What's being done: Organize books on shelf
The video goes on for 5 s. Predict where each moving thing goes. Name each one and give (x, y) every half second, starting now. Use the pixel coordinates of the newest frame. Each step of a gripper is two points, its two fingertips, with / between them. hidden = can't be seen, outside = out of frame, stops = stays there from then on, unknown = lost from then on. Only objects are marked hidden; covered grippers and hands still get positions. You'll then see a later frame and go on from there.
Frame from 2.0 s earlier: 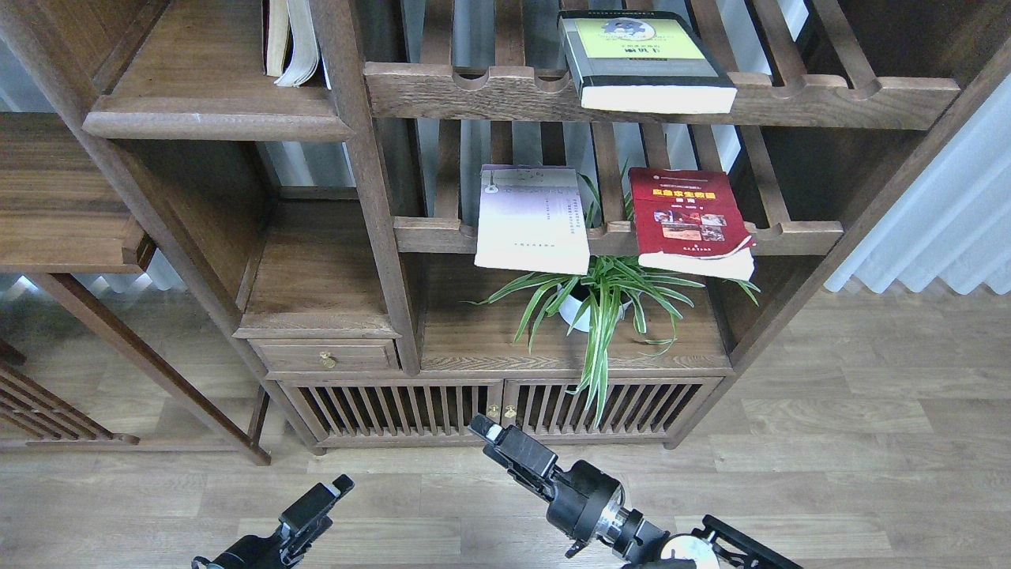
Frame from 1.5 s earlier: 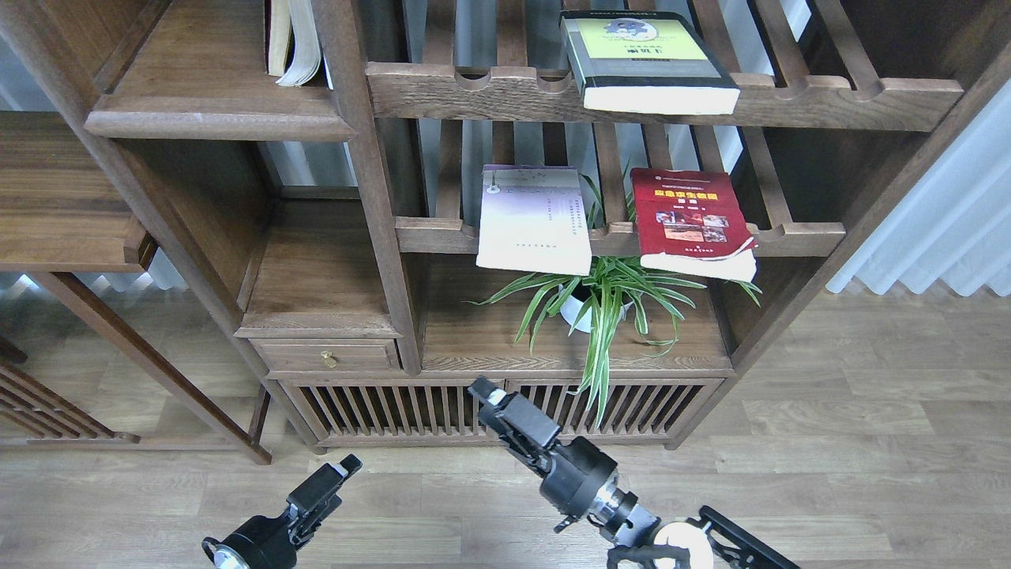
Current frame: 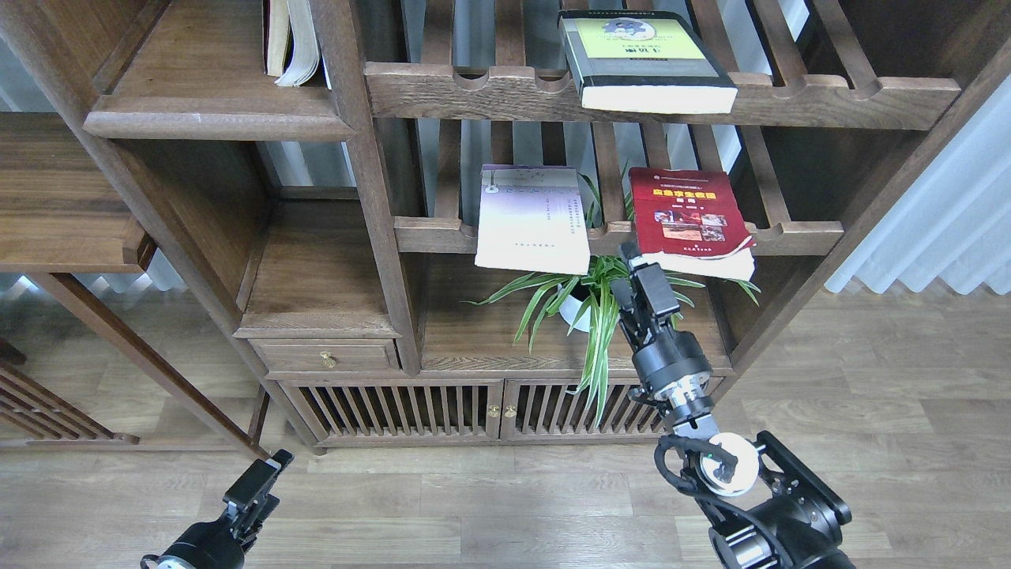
red book: (690, 221) (693, 219) (692, 218) (705, 219) (766, 240) (827, 260) (728, 376) (612, 433) (490, 489) (470, 509) (466, 518)
robot's left gripper: (266, 456)/(318, 491) (258, 459)/(312, 493) (256, 466)/(310, 500) (253, 472)/(307, 505) (252, 478)/(306, 511) (251, 482)/(306, 515) (264, 493)/(317, 528) (335, 456)/(388, 499) (385, 469)/(436, 515) (421, 494)/(460, 531) (437, 519)/(465, 548)
robot's right gripper: (659, 245)/(595, 263) (687, 250)/(627, 257) (718, 242)/(683, 240) (698, 241)/(694, 241) (690, 207)/(686, 206) (819, 282)/(816, 281) (789, 412)/(785, 411) (591, 456)/(587, 457) (515, 528)/(510, 531) (491, 559)/(485, 564) outside

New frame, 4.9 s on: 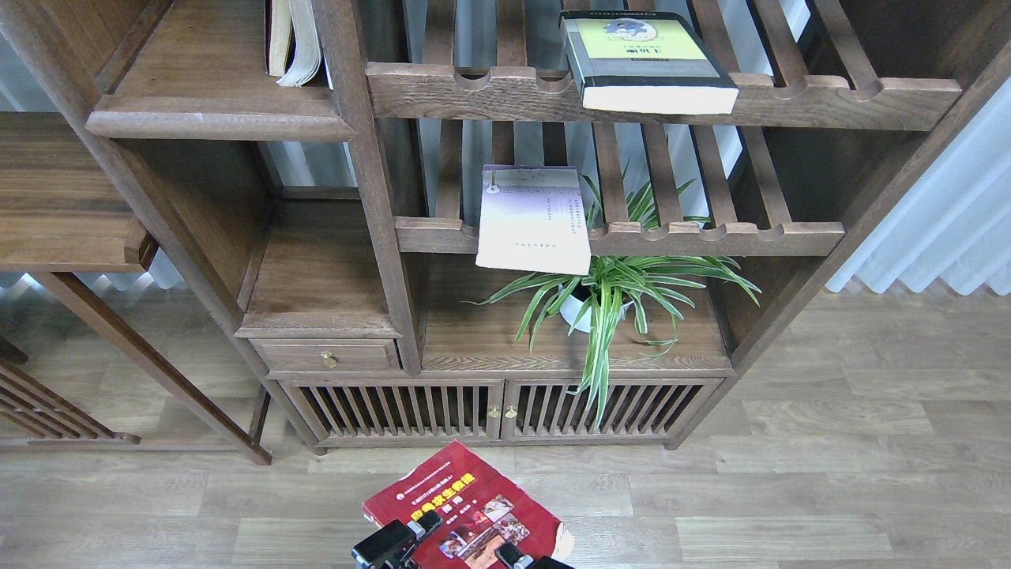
red book: (466, 515) (466, 530) (466, 534) (447, 537) (316, 500) (108, 297) (29, 108) (7, 0) (47, 0) (87, 0) (185, 0)
robot's left gripper: (438, 519)/(465, 548) (452, 536)/(468, 552) (457, 549)/(459, 551) (433, 552)/(435, 554) (293, 508)/(295, 510) (70, 331)/(74, 334) outside outside outside outside outside
robot's right gripper: outside outside outside outside outside outside outside stops

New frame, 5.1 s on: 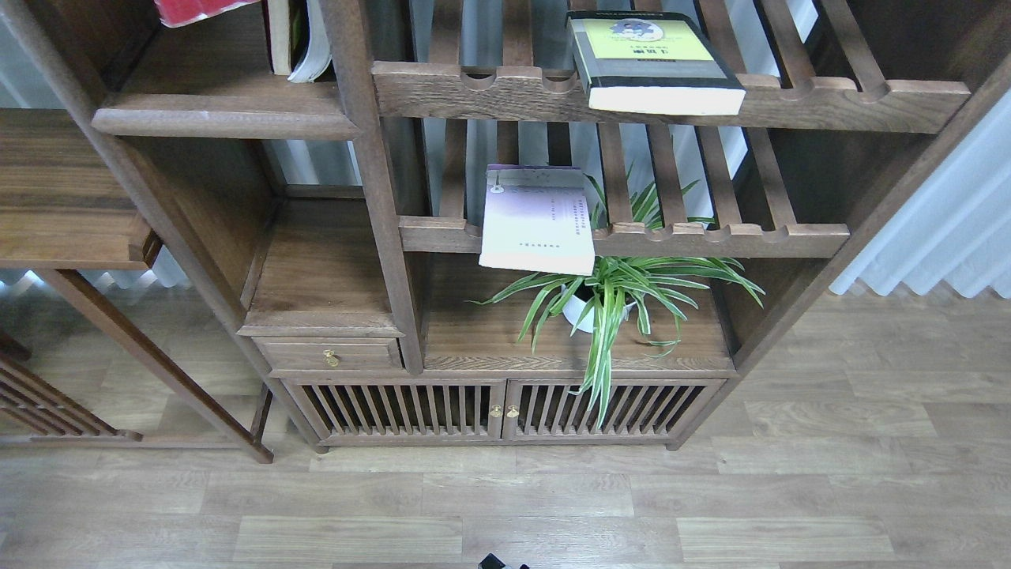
red book: (202, 0) hidden hidden hidden hidden hidden (272, 0) (282, 9) (285, 18) stops
dark maroon book: (280, 22) (251, 19) (231, 16) (207, 22) stops
robot's left gripper: outside outside outside outside outside outside outside outside outside outside/(276, 41) (219, 168)/(240, 248)
robot's right gripper: (507, 567)/outside (508, 567)/outside (507, 567)/outside (508, 565)/outside (538, 484)/(484, 523) (590, 341)/(528, 366) (603, 197)/(531, 227) (610, 136)/(535, 163) (605, 115)/(529, 145) stops

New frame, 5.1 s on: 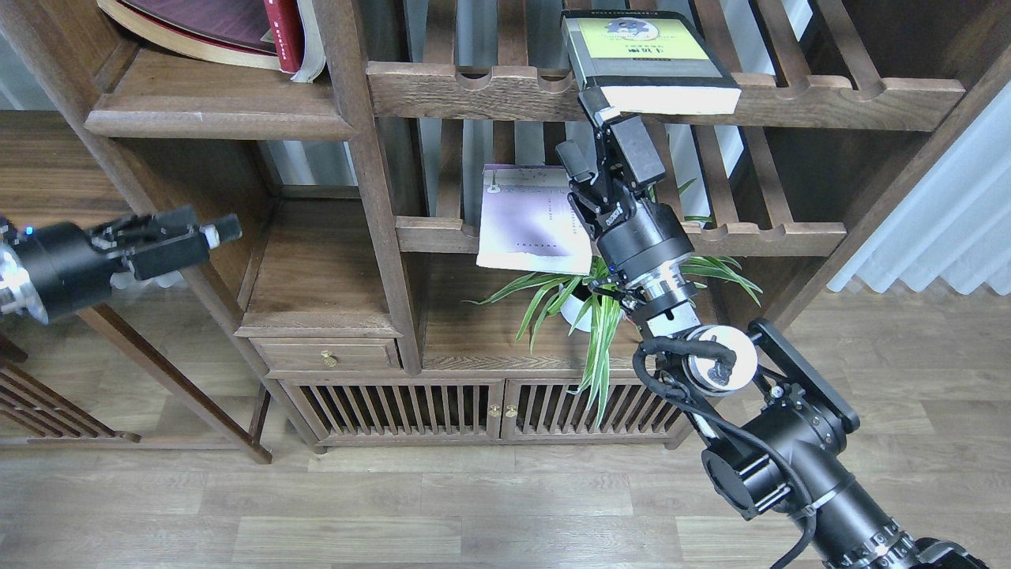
green and black book: (646, 60) (646, 60) (645, 60) (643, 61) (701, 133) (779, 303) (641, 448) (526, 502) (497, 529) (476, 522) (282, 364)
robot's left gripper: (214, 186)/(235, 265) (216, 222)/(234, 298) (211, 223)/(229, 298) (216, 224)/(234, 299) (221, 243)/(238, 317) (248, 282)/(266, 352) (375, 410)/(417, 465) (433, 472)/(481, 523) (469, 531)/(480, 543) (458, 523)/(458, 523) (255, 393)/(255, 393)
robot's right gripper: (605, 107)/(529, 137) (681, 79)/(604, 102) (671, 70)/(619, 84) (657, 97)/(653, 97) (720, 199)/(716, 200) (801, 362)/(796, 362) (663, 477)/(658, 478) (548, 532)/(543, 535) outside outside (545, 557)/outside

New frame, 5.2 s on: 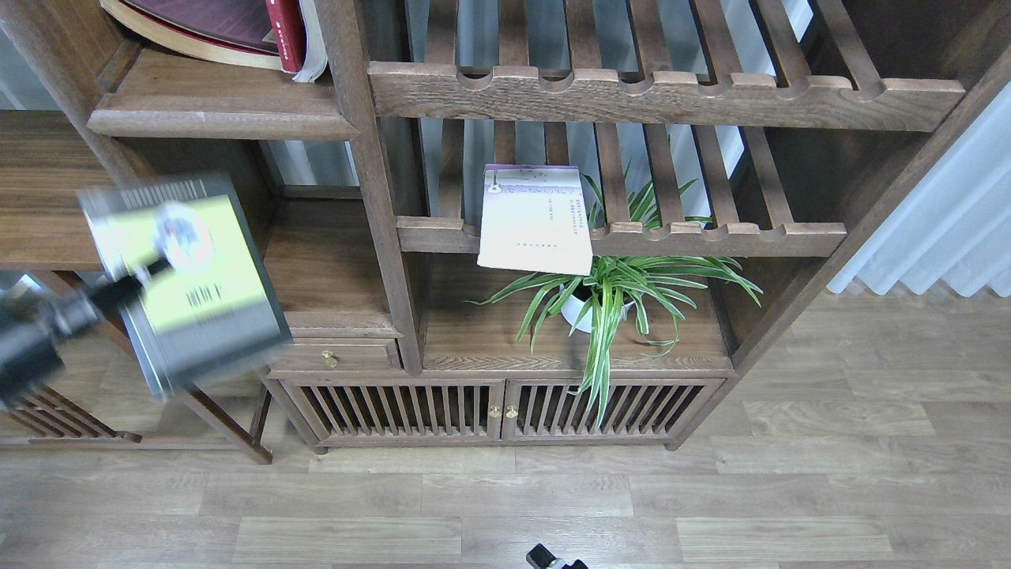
green and black book: (185, 284) (115, 27) hidden hidden hidden hidden hidden (240, 0) (234, 12) stops
robot's left gripper: (178, 262)/(178, 263) outside outside outside outside outside outside outside outside outside outside
robot's right gripper: (550, 557)/outside (556, 551)/outside (555, 550)/outside (558, 553)/outside (558, 552)/outside (559, 542)/outside (578, 393)/(521, 431) (528, 315)/(468, 357) (517, 302)/(457, 347) (544, 275)/(480, 312) (538, 295)/(475, 336)

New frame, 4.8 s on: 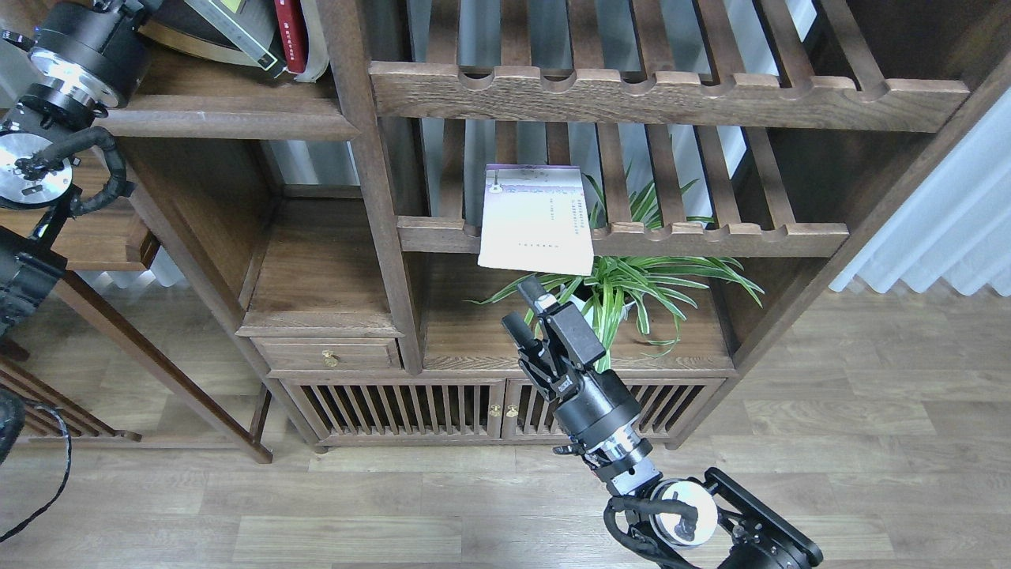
green and black book: (237, 19) (234, 16) (183, 41) stops
white and lilac book: (534, 218) (534, 218) (534, 218) (534, 218) (534, 218) (534, 218) (534, 218) (521, 219) (485, 233) (464, 334) (411, 395)
robot's left gripper: outside outside/(298, 66) (278, 47)/(333, 134) (239, 253)/(295, 311) (218, 350)/(275, 397) (218, 358)/(275, 406) (208, 356)/(268, 400) (196, 354)/(258, 397) (193, 367)/(255, 409) (222, 363)/(285, 389) (307, 358)/(361, 394)
robot's right gripper: (541, 282)/(478, 320) (562, 285)/(499, 322) (559, 288)/(497, 326) (555, 305)/(495, 342) (531, 281)/(478, 323) (541, 246)/(493, 279) (559, 246)/(520, 267) (519, 245)/(517, 246) (477, 277)/(475, 279) (482, 386)/(479, 389) (419, 452)/(416, 456)

